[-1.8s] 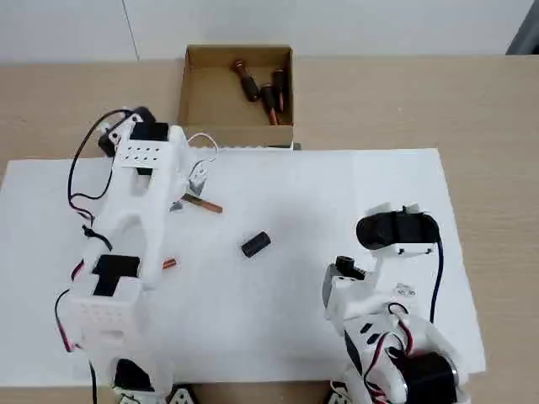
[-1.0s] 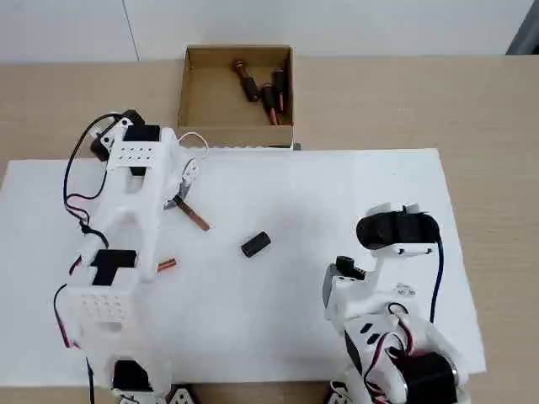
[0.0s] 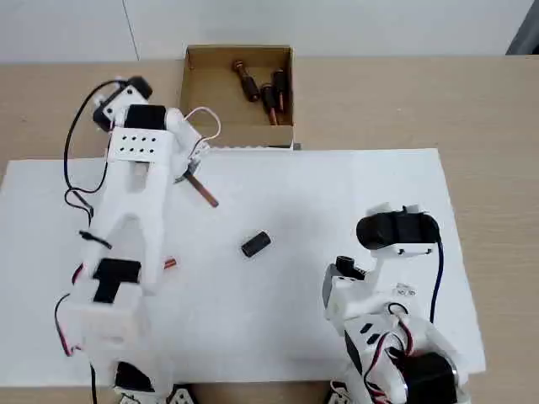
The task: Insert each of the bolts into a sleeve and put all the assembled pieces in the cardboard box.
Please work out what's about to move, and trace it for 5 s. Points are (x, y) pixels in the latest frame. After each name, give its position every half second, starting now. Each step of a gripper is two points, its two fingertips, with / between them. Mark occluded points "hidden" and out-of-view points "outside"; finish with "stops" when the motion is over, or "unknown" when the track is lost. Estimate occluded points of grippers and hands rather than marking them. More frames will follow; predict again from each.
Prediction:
copper bolt: (197, 185) (198, 160) (173, 183) (171, 185) (187, 193) (204, 200) (214, 207) (223, 213) (232, 218) (248, 233) (252, 244)
black sleeve: (345, 268) (348, 259) (349, 260) (332, 237) (299, 241) (267, 244) (260, 246) stops
left gripper: (180, 178)/(191, 172) (184, 141)/(195, 137) (163, 146)/(176, 146) (162, 174)/(179, 173) (173, 182)/(190, 179) (185, 190)/(201, 185) (194, 196)/(210, 190) (203, 200)/(220, 195) (212, 205)/(229, 199) (232, 224)/(248, 218) (236, 237)/(252, 233)
right gripper: (334, 265)/(354, 269) (335, 258)/(357, 259) (338, 261)/(359, 258) (323, 237)/(342, 233) (290, 243)/(309, 234) (258, 248)/(275, 234) (251, 250)/(268, 234) stops

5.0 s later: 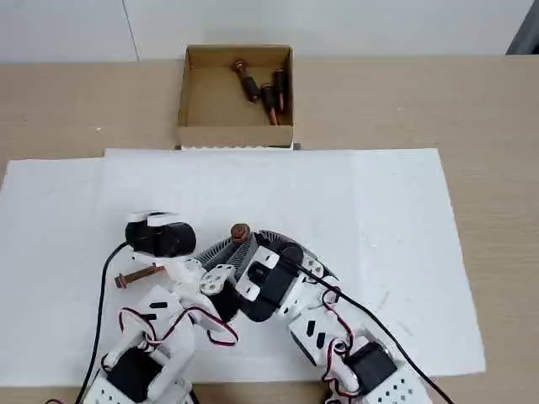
copper bolt: (252, 244) (259, 246) (260, 244) (271, 240) (297, 234) (279, 187) (260, 117) (255, 103) (257, 109) hidden hidden
black sleeve: (261, 249) (261, 247) (261, 246) (272, 242) (297, 235) (280, 188) (260, 118) hidden hidden hidden hidden
left gripper: (236, 237)/(252, 233) (233, 236)/(263, 247) (202, 225)/(239, 229) (133, 215)/(143, 211) (125, 237)/(135, 238) (122, 242)/(133, 244) stops
right gripper: (252, 251)/(264, 233) (252, 249)/(266, 231) (252, 248)/(267, 231) (261, 244)/(280, 230) (284, 233)/(306, 229) (266, 188)/(289, 182) (249, 121)/(270, 114) (247, 108)/(265, 98) (246, 109)/(268, 97) (247, 109)/(271, 95) (258, 118)/(280, 104)

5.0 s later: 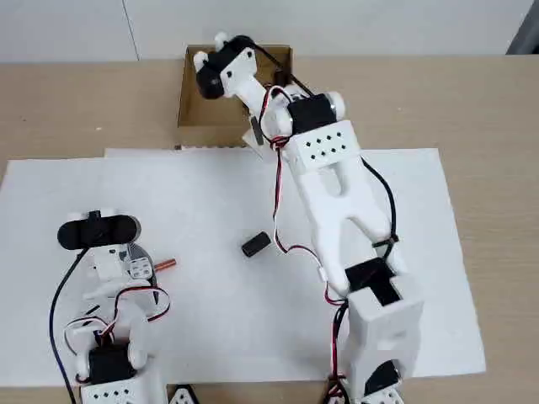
left gripper: (122, 242)/(133, 244) (122, 242)/(133, 244) (121, 242)/(132, 244) (116, 244)/(127, 245) (110, 246)/(121, 246) (104, 247)/(115, 247) (104, 247)/(115, 247) (104, 247)/(115, 247) (104, 247)/(115, 247) (91, 227)/(104, 225) (77, 230)/(91, 229)
right gripper: (258, 118)/(280, 104) (271, 146)/(294, 132) (267, 208)/(285, 188) (262, 230)/(277, 209) (257, 243)/(269, 221) (253, 255)/(261, 233) (255, 252)/(255, 233) (266, 219)/(269, 200) (339, 187)/(351, 172) (377, 238)/(393, 226) (379, 265)/(397, 254)

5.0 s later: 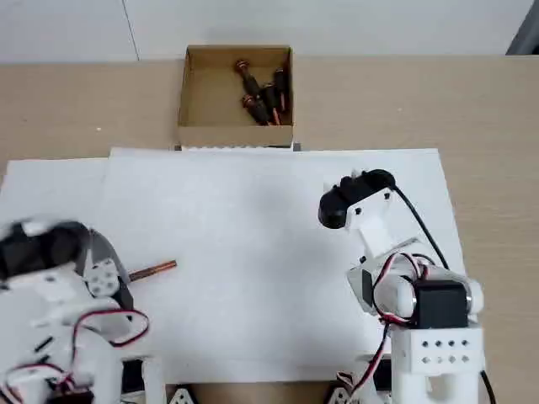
copper bolt: (146, 273) (146, 273) (146, 273) (146, 273) (146, 273) (146, 273) (146, 273) (145, 259) (144, 247) stops
left gripper: (77, 230)/(91, 229) (85, 229)/(98, 226) (94, 240)/(107, 237) (105, 270)/(117, 267) (115, 283)/(126, 279) (117, 285)/(128, 281) (120, 295)/(131, 294) (120, 282)/(131, 281) (121, 266)/(132, 264) (133, 247)/(145, 243) (133, 248)/(157, 230)

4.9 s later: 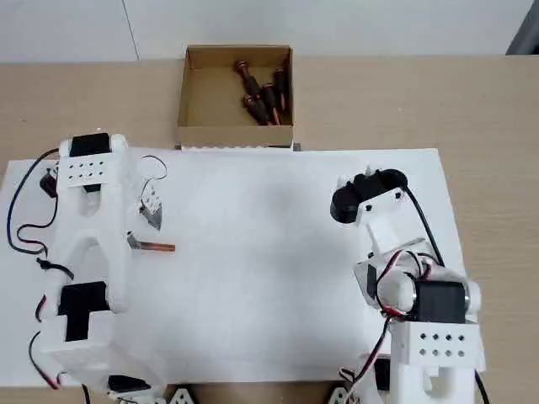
copper bolt: (145, 246) (145, 245) (145, 244) (144, 244) (141, 247) (144, 236) (147, 208) (146, 194) (157, 196) (168, 198) (208, 209)
black sleeve: hidden hidden hidden hidden hidden hidden hidden (364, 245) (328, 238) (292, 231) (263, 249)
left gripper: (135, 247)/(159, 230) (127, 250)/(149, 233) (127, 251)/(148, 233) (129, 251)/(147, 235) (128, 250)/(139, 242) (131, 236)/(142, 228) (130, 192)/(143, 187) (128, 165)/(142, 162) (141, 179)/(156, 175) (154, 193)/(169, 187) (195, 205)/(211, 198)
right gripper: (385, 263)/(403, 252) (385, 263)/(403, 252) (385, 263)/(403, 252) (385, 263)/(403, 252) (385, 263)/(403, 252) (385, 263)/(403, 252) (378, 258)/(397, 248) (354, 246)/(374, 239) (316, 238)/(338, 231) (278, 231)/(301, 224) (251, 251)/(270, 239)

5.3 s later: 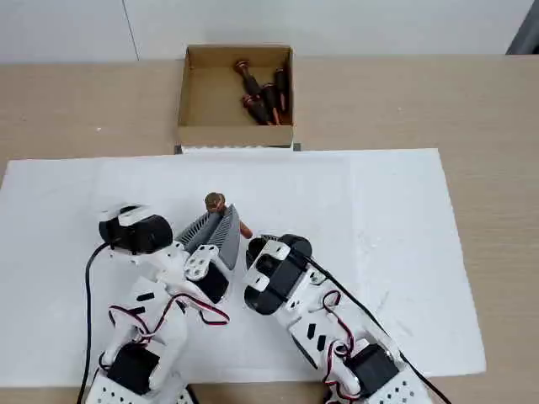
copper bolt: (228, 215) (231, 215) (239, 222) (242, 226) (251, 243) (259, 248) (264, 252) hidden (290, 238) (314, 225) (329, 218)
black sleeve: (261, 251) (266, 249) (267, 249) (264, 250) hidden hidden hidden hidden (290, 238) (314, 225) (329, 218)
left gripper: (216, 210)/(232, 205) (218, 211)/(235, 206) (226, 215)/(243, 210) (229, 219)/(246, 215) (239, 236)/(256, 232) (245, 240)/(262, 239) (237, 228)/(266, 237) (201, 217)/(226, 220) (162, 214)/(171, 212) (161, 217)/(172, 216) (161, 220)/(172, 219)
right gripper: (251, 255)/(268, 239) (256, 253)/(273, 238) (257, 253)/(274, 238) (255, 254)/(270, 238) (254, 255)/(269, 238) (254, 254)/(269, 238) (254, 255)/(269, 238) (260, 252)/(276, 235) (278, 240)/(297, 226) (301, 225)/(323, 214) (315, 215)/(339, 207)

